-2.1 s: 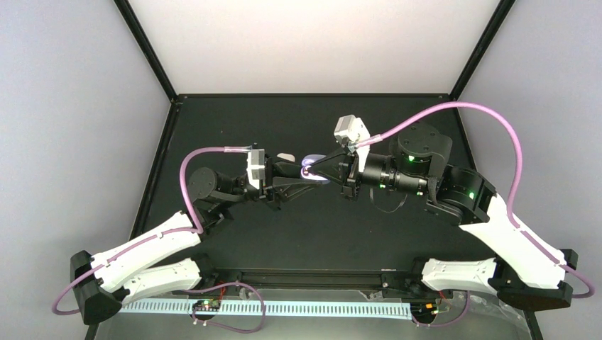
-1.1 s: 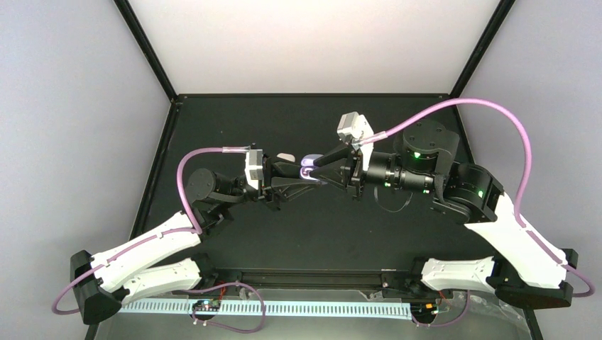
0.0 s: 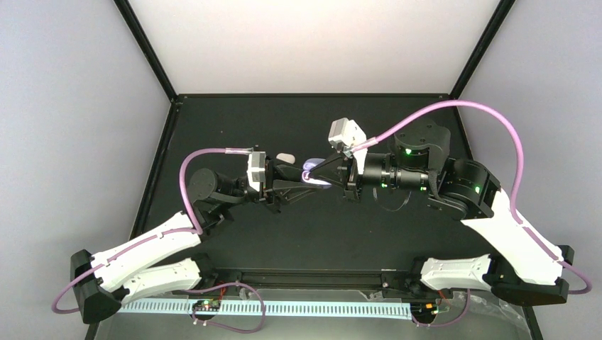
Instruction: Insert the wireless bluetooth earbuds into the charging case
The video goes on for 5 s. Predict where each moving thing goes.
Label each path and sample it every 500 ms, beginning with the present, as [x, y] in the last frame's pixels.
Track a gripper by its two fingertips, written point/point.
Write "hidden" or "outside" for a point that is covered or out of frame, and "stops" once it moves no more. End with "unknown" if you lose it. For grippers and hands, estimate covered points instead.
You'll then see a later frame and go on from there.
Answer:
lavender charging case: [318, 173] [321, 176] [320, 176] [318, 179] [314, 185] [314, 190] [313, 191] [311, 193] [309, 194] [310, 193] [316, 194]
purple earbud: [309, 177] [312, 179] [312, 180] [310, 183] [305, 189] [306, 194] [305, 195] [303, 197] [301, 198] [303, 196] [308, 196]
purple earbud: [325, 179] [327, 182] [327, 183] [326, 186] [321, 192] [322, 196] [321, 198] [319, 200] [317, 201] [319, 199] [324, 201]
left gripper: [313, 175]/[319, 188] [315, 177]/[322, 191] [315, 178]/[321, 191] [313, 180]/[318, 194] [308, 186]/[313, 201] [309, 191]/[313, 205] [308, 192]/[313, 206] [306, 193]/[310, 208] [305, 194]/[309, 208] [306, 193]/[309, 207] [310, 194]/[314, 208]
right gripper: [309, 171]/[309, 175] [311, 173]/[309, 182] [337, 150]/[325, 170] [350, 139]/[333, 164] [345, 149]/[329, 168] [337, 156]/[325, 173] [336, 157]/[323, 175] [333, 160]/[321, 179] [334, 159]/[323, 182] [343, 150]/[329, 184] [328, 156]/[312, 189]

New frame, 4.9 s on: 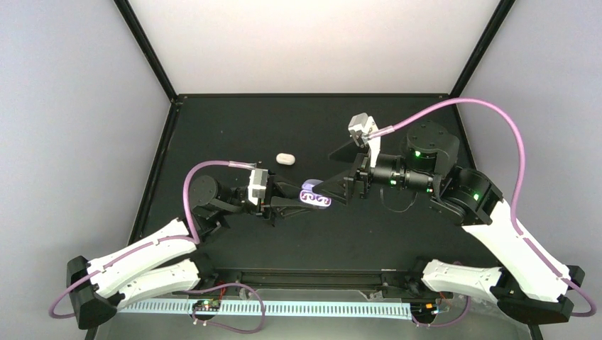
right gripper: [328, 156]/[312, 189] [328, 155]/[311, 188] [327, 158]/[310, 189] [326, 158]/[309, 189] [332, 157]/[311, 187] [351, 140]/[331, 172] [328, 170]/[326, 185] [320, 183]/[321, 189] [328, 175]/[327, 183] [341, 161]/[336, 174] [353, 150]/[344, 166]

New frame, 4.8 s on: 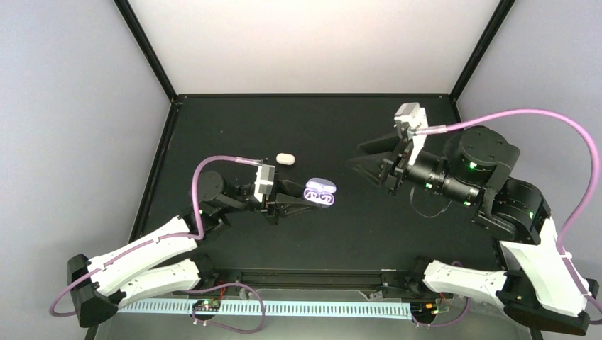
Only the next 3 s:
right gripper: [357, 146]/[347, 162] [344, 158]/[338, 174] [331, 171]/[330, 187] [338, 172]/[339, 183] [353, 187]/[358, 195] [358, 188]/[363, 196] [362, 188]/[366, 196]

